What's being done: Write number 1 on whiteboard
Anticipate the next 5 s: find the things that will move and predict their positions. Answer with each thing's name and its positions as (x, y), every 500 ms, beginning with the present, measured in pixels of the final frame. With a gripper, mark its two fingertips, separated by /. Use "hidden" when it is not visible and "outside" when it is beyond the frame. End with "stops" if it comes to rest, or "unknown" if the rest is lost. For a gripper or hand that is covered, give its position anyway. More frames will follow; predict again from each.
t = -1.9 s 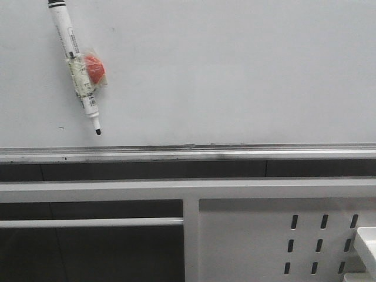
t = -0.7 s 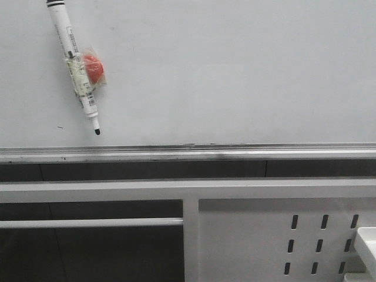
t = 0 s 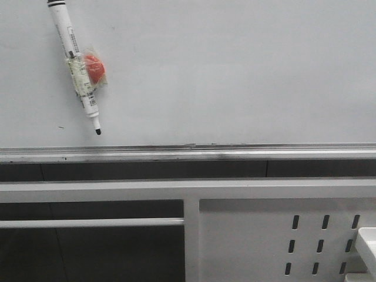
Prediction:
white marker with taped red magnet: (78, 65) (78, 65) (78, 65) (78, 65) (77, 65) (75, 65) (116, 86) (149, 124) (162, 145) (168, 140) (171, 132)
left gripper: outside outside (37, 83)/(12, 76) (72, 122)/(45, 116) (97, 130)/(68, 123) (108, 113)/(77, 105) (143, 142)/(117, 134) (149, 178)/(130, 158) (138, 194)/(123, 165) (145, 186)/(130, 156) (150, 180)/(134, 150)
right gripper: outside outside outside outside outside outside outside (249, 125)/(267, 120) (196, 125)/(219, 121) (150, 130)/(180, 124) (160, 124)/(187, 118)

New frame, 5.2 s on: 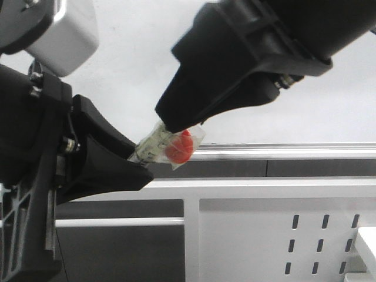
white marker with taped red magnet: (172, 129) (215, 81) (270, 26) hidden (240, 24) (218, 83) (194, 80) (167, 61) (148, 57) (108, 48) (39, 51)
left gripper: (152, 177)/(136, 148) outside outside outside outside outside (50, 85)/(39, 59) (139, 116)/(122, 84) (142, 111)/(119, 86) (111, 102)/(88, 86) (58, 94)/(32, 90)
right gripper: (164, 121)/(189, 116) (215, 73)/(237, 68) (281, 14)/(298, 9) outside (243, 16)/(259, 14) (216, 74)/(235, 72) (189, 65)/(210, 62) (163, 41)/(184, 36) (146, 30)/(171, 27) (144, 6)/(173, 0) outside

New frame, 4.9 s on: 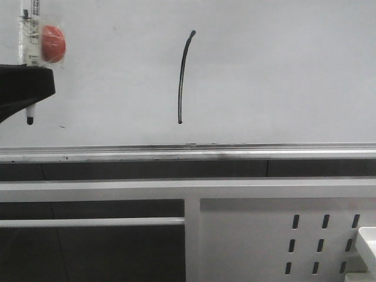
white marker with taped red magnet: (34, 36) (58, 103) (61, 92) (63, 81) (66, 72) stops
left gripper: (54, 82)/(28, 78) (72, 136)/(47, 134) (83, 129)/(55, 126) (93, 122)/(64, 118) (91, 116)/(62, 112) (39, 115)/(18, 112) (27, 116)/(0, 115) (70, 52)/(47, 42) outside outside outside

